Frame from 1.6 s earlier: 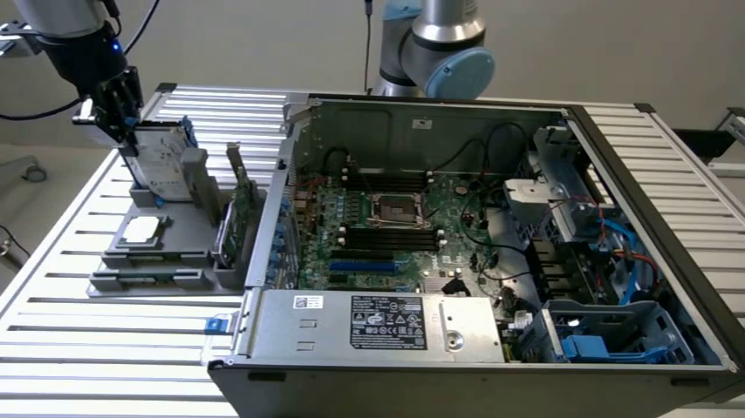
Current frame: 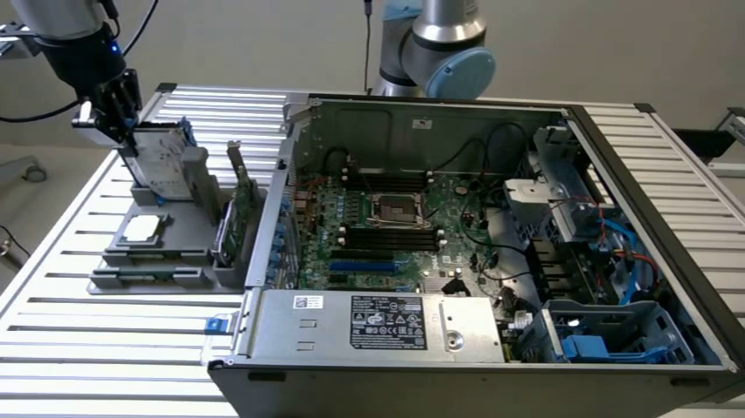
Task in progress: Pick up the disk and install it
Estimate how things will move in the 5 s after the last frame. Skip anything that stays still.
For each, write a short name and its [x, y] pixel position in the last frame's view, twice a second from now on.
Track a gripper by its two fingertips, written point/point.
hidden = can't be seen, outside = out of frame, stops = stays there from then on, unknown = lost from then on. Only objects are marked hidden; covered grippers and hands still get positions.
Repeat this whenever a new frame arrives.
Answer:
hard disk in blue caddy: [165, 164] [165, 164] [165, 165] [164, 166] [164, 166] [164, 166] [164, 166] [164, 165] [162, 160] [157, 148] [153, 135]
gripper: [138, 146]/[133, 156] [138, 146]/[132, 157] [137, 148]/[132, 158] [137, 148]/[131, 158] [136, 148]/[131, 159] [137, 148]/[131, 159] [137, 148]/[131, 159] [136, 147]/[130, 157] [133, 142]/[128, 152] [128, 131]/[122, 141] [121, 118]/[115, 128]

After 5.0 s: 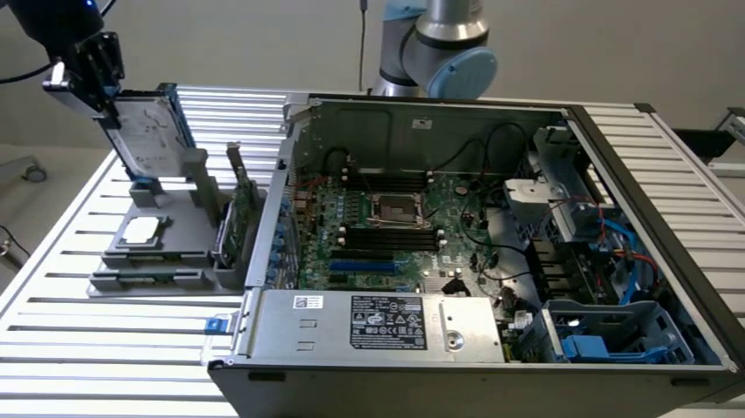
hard disk in blue caddy: [153, 135] [149, 122] [145, 107] [144, 94] [149, 81] [154, 69] [164, 60] [180, 54] [196, 49] [213, 45] [229, 43]
gripper: [121, 118]/[115, 128] [116, 103]/[109, 114] [111, 88]/[105, 98] [108, 72]/[101, 82] [108, 55]/[101, 65] [114, 43]/[108, 53] [131, 36]/[125, 46] [147, 30]/[142, 41] [164, 26]/[159, 36] [180, 22]/[175, 33] [197, 19]/[193, 29]

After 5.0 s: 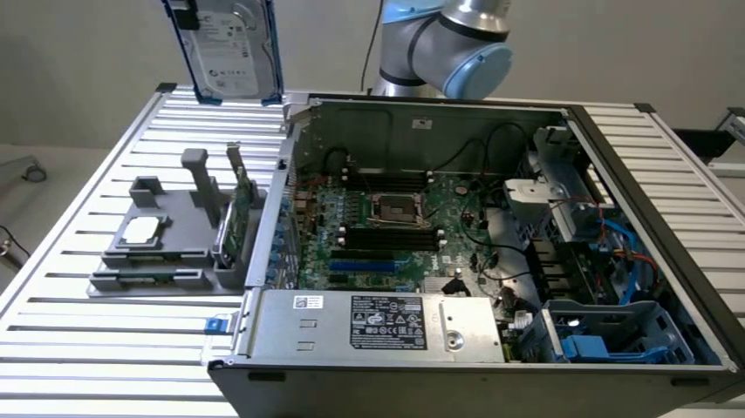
hard disk in blue caddy: [229, 43] [246, 40] [263, 38] [280, 39] [294, 42] [308, 45] [321, 50] [334, 55] [347, 60] [361, 65] [375, 71]
gripper: [197, 19]/[193, 29] [213, 16]/[210, 27] [230, 14]/[228, 26] [247, 15]/[245, 26] [260, 17]/[259, 29] [274, 21]/[272, 33] [287, 26]/[286, 38] [301, 30]/[300, 43] [315, 35]/[315, 48] [329, 40]/[330, 53] [344, 45]/[345, 59]

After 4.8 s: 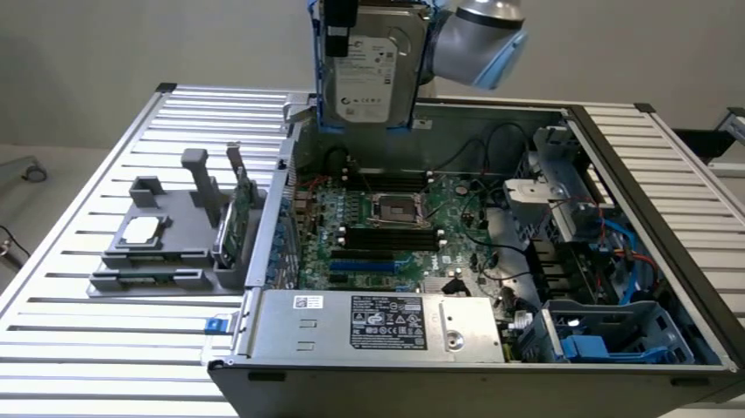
hard disk in blue caddy: [369, 69] [385, 74] [401, 80] [418, 85] [434, 91] [448, 96] [461, 103] [476, 109] [491, 117] [508, 125] [528, 133]
gripper: [338, 43]/[339, 57] [353, 48]/[355, 62] [370, 53]/[372, 67] [387, 58]/[390, 73] [403, 63]/[406, 79] [414, 68]/[418, 84] [427, 75]/[431, 91] [441, 82]/[446, 99] [455, 89]/[461, 107] [472, 96]/[478, 115] [488, 104]/[496, 123]

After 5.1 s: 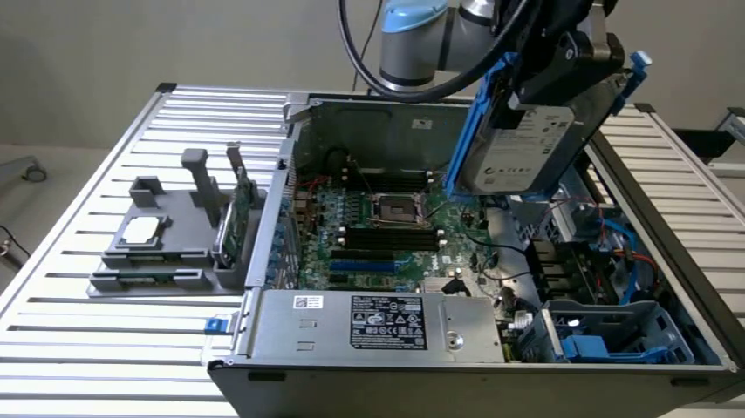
hard disk in blue caddy: [532, 135] [549, 141] [564, 148] [577, 156] [595, 163] [609, 171] [625, 178] [639, 185] [650, 194] [659, 203] [668, 212]
gripper: [492, 105]/[499, 125] [510, 113]/[518, 134] [524, 121]/[533, 142] [535, 129]/[545, 151] [550, 137]/[560, 159] [566, 143]/[578, 167] [580, 150]/[593, 174] [594, 154]/[607, 180] [607, 160]/[622, 186] [620, 166]/[636, 192] [632, 174]/[648, 202]

